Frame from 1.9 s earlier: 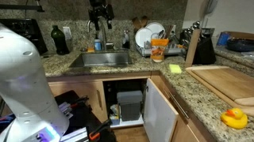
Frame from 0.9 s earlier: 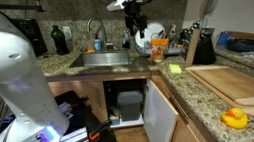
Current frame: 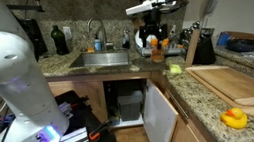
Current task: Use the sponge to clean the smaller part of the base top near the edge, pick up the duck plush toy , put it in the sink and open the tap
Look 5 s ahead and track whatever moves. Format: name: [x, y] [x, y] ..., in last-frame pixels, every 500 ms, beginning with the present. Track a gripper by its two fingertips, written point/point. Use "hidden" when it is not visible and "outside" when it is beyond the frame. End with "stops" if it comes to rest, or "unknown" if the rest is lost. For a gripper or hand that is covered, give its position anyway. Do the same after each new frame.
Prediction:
gripper: [159, 48]/[145, 47] [164, 49]/[149, 49] [168, 53]/[151, 55] [200, 50]/[181, 57] [199, 50]/[181, 57] [183, 60]/[169, 64] [179, 64]/[165, 66] [179, 65]/[165, 66] [181, 69]/[167, 70] [182, 68]/[169, 69] [182, 70]/[169, 71]

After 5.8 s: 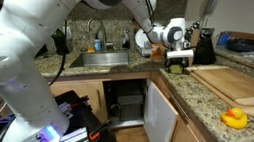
yellow sponge: [175, 69] [174, 69] [174, 69] [174, 68] [181, 72] [191, 77] [203, 87] [184, 83] [177, 80] [169, 70] [183, 75]
gripper: [183, 72]/[170, 73] [180, 70]/[167, 70] [181, 71]/[168, 71] [180, 72]/[168, 71] [178, 73]/[173, 73] [195, 79]/[191, 79] [210, 88]/[205, 88] [186, 86]/[183, 86] [178, 84]/[175, 84] [171, 72]/[169, 72] [188, 73]/[186, 73]

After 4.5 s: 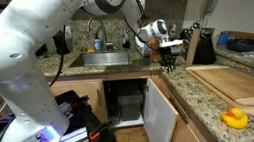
yellow sponge: [169, 69] [184, 76] [196, 82] [193, 86] [189, 91] [181, 80] [178, 73] stops
gripper: [171, 72]/[169, 72] [190, 73]/[188, 74] [204, 86]/[200, 86] [198, 94]/[194, 93] [190, 96]/[187, 96] [185, 85]/[182, 85] [178, 75]/[176, 75] [184, 74]/[179, 75] [186, 72]/[177, 75] [201, 68]/[185, 73] [206, 60]/[188, 67]

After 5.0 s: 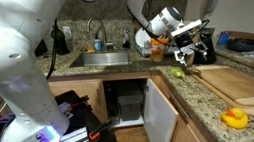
yellow toy duck: [234, 118] [234, 118] [234, 118] [234, 118] [235, 119] [237, 122] [238, 122] [239, 123] [235, 116] [218, 91] [200, 65]
gripper: [206, 60]/[188, 67] [246, 71]/[215, 76] [248, 76]/[216, 79] outside/[228, 102] outside/[229, 103] outside/[237, 112] outside/[235, 115] outside/[237, 118] [249, 122]/[239, 117] [243, 97]/[236, 96] [209, 61]/[204, 62]

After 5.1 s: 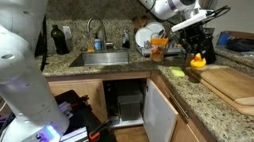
yellow toy duck: [198, 62] [181, 64] [164, 66] [138, 67] [114, 64] [114, 55] [112, 57] [110, 61] [107, 64] hidden hidden
gripper: [203, 59]/[198, 60] [171, 59]/[167, 60] [166, 63]/[162, 64] [141, 69]/[138, 70] [115, 63]/[112, 64] [113, 53]/[111, 54] [111, 56]/[109, 56] [107, 56]/[106, 57] [104, 53]/[103, 54] [105, 52]/[103, 53] [112, 48]/[107, 52]

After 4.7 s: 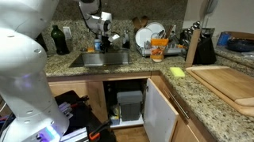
gripper: [106, 52]/[104, 53] [113, 48]/[107, 52] [113, 46]/[107, 50] [114, 41]/[108, 45] [116, 42]/[110, 45] [116, 43]/[109, 46] [114, 44]/[106, 47] [114, 43]/[107, 45] [113, 45]/[110, 46] [113, 45]/[112, 45] [114, 47]/[114, 47]

